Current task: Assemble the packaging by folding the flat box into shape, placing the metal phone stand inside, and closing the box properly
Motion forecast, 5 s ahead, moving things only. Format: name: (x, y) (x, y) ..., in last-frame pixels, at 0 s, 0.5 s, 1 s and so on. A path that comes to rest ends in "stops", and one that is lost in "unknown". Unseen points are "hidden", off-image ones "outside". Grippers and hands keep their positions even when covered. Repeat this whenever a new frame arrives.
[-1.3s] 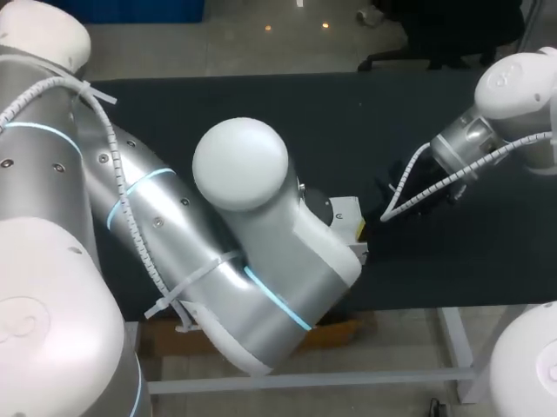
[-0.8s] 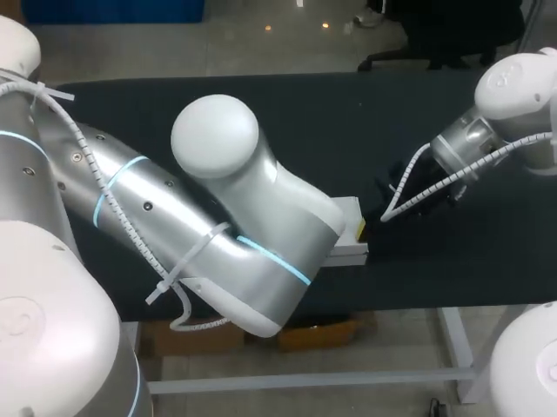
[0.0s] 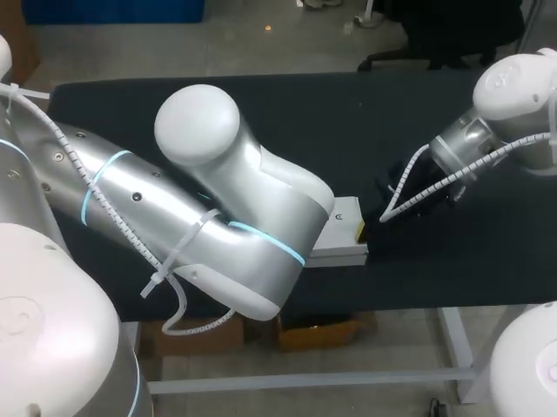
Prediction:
robot's left gripper: (277, 236) (276, 243) (276, 243) (278, 243) (277, 242) (281, 241) (288, 247) (284, 251) (281, 261) (282, 261) (297, 276)
robot's right gripper: (365, 238) (366, 244) (365, 244) (365, 244) (365, 245) (369, 232) (380, 201) (399, 182) (416, 176) (418, 170) (443, 142)

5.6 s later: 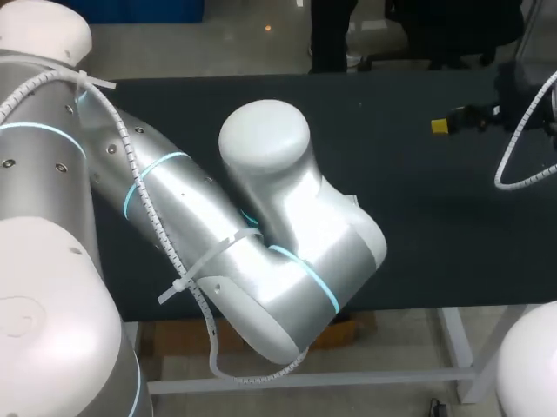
white cardboard box: (315, 229) (315, 229) (315, 229) hidden hidden (313, 226) (309, 218) (305, 209) (301, 194) (296, 181) (294, 171)
robot's left gripper: (304, 293) (310, 295) (315, 292) (314, 282) (313, 270) (313, 262) (313, 254) (308, 240) (302, 224) (294, 211) (292, 199)
robot's right gripper: (448, 119) (450, 110) (450, 110) (440, 105) stops

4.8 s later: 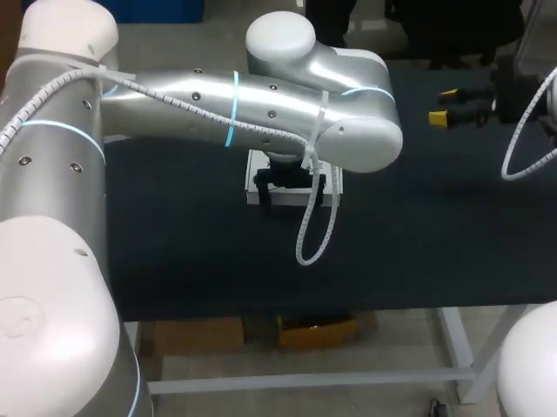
white cardboard box: (294, 175) (295, 166) (296, 158) (298, 150) (296, 143) (292, 135) (290, 129) (290, 126) stops
robot's left gripper: (291, 203) (294, 195) (296, 183) (298, 174) (296, 167) (292, 158) (289, 149) (289, 144) (288, 160) (275, 173) (260, 191)
robot's right gripper: (441, 106) (441, 107) (441, 107) (441, 107) (445, 104) (450, 103) stops

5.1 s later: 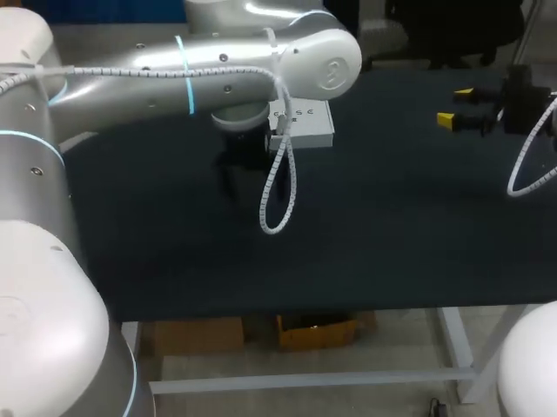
robot's left gripper: (257, 193) (247, 186) (247, 178) (247, 172) (248, 156) (247, 146) (240, 141) (240, 142) (238, 140) (237, 132) (244, 121)

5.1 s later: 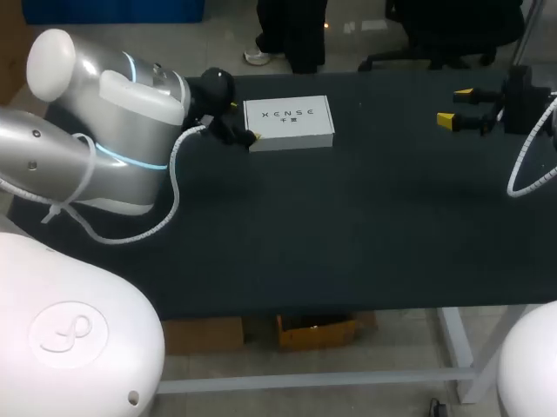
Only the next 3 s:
robot's left gripper: (243, 121) (238, 121) (241, 114) (238, 110) (241, 118) (240, 115) (240, 106)

